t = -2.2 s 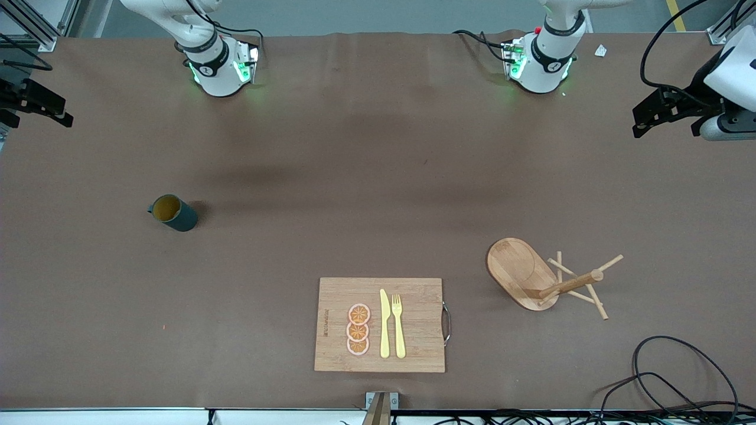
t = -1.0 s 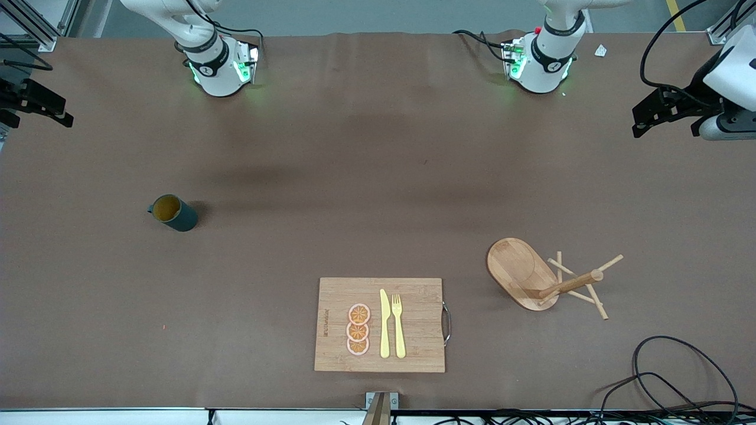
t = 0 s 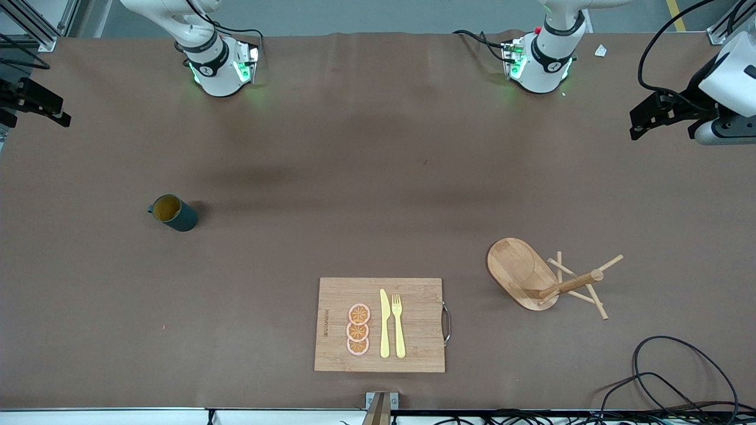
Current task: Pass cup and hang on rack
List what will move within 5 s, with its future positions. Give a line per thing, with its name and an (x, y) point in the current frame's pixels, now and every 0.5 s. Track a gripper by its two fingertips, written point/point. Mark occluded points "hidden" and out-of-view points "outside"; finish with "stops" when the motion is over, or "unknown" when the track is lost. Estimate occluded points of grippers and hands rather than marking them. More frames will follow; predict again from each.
dark teal cup: (175, 214) (175, 214) (175, 214) (175, 214) (201, 209) (228, 204) (270, 199) (346, 193) (377, 196) stops
robot's left gripper: (633, 136)/(687, 135) (632, 136)/(685, 135) (632, 136)/(685, 135) (632, 136)/(685, 135) (632, 136)/(685, 135) (632, 135)/(686, 134) (630, 135)/(682, 134) (630, 135)/(682, 134) (629, 135)/(681, 135) (618, 135)/(669, 136) (561, 144)/(609, 145)
robot's right gripper: (17, 123)/(67, 123) (43, 178)/(88, 177) (76, 217)/(114, 204) (127, 219)/(157, 206) (151, 217)/(162, 212) (165, 210)/(166, 210) (257, 197)/(258, 196) (339, 186)/(340, 187) (368, 193)/(370, 193) (361, 196)/(378, 198) (299, 201)/(334, 204)

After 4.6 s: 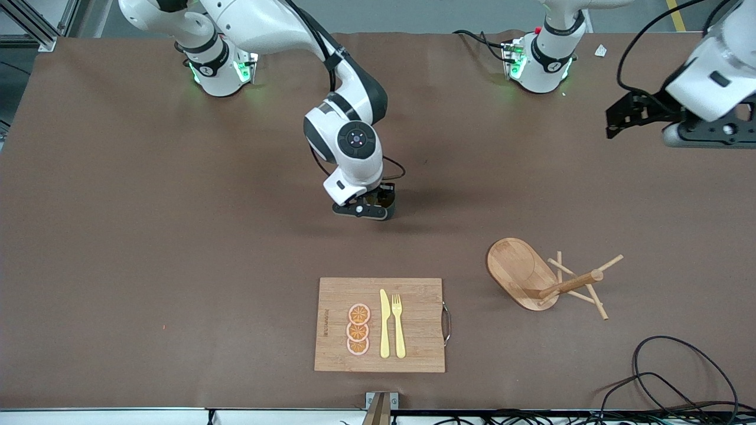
robot's left gripper: (609, 135)/(661, 137) (551, 147)/(599, 148) (465, 163)/(509, 156) (391, 174)/(427, 162) (360, 180)/(386, 163) (358, 192)/(376, 176) (357, 196)/(371, 183) (359, 196)/(373, 183) (362, 197)/(375, 185) (366, 194)/(372, 188) (358, 192)/(363, 188)
robot's right gripper: (356, 196)/(378, 198) (280, 203)/(316, 208) (160, 219)/(199, 219) (85, 218)/(127, 220) (62, 217)/(104, 219) (64, 213)/(108, 214) (59, 198)/(104, 199) (36, 161)/(84, 162) (21, 141)/(71, 143) (17, 134)/(67, 135) (9, 132)/(60, 133)

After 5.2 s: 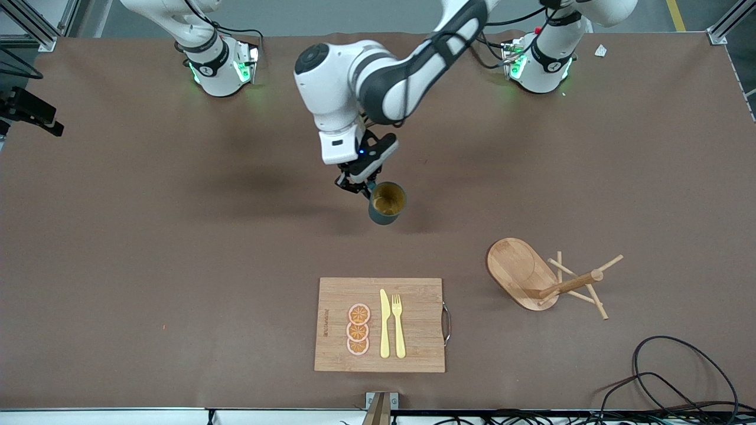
dark teal cup: (386, 203) (433, 220) (481, 244) (507, 245) (527, 245) (529, 248) (536, 253) (548, 258) (556, 262) (553, 264) (547, 265)
robot's left gripper: (367, 195)/(373, 189) (413, 206)/(419, 200) (467, 234)/(471, 226) (503, 239)/(505, 230) (538, 238)/(540, 229) (535, 243)/(536, 234) (543, 250)/(544, 241) (559, 256)/(559, 247) (569, 259)/(568, 250) (566, 261)/(566, 252) (569, 271)/(568, 246)

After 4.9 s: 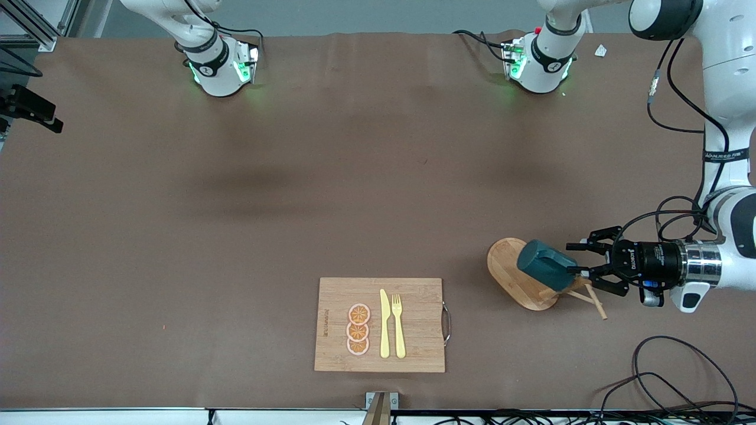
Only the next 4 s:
robot's left gripper: (568, 269)/(567, 248) (577, 280)/(574, 240) (588, 271)/(583, 231) (587, 243)/(586, 209) (567, 214)/(587, 193) (607, 189)/(652, 177) (633, 156)/(685, 153) (628, 146)/(680, 145) (629, 139)/(682, 140)

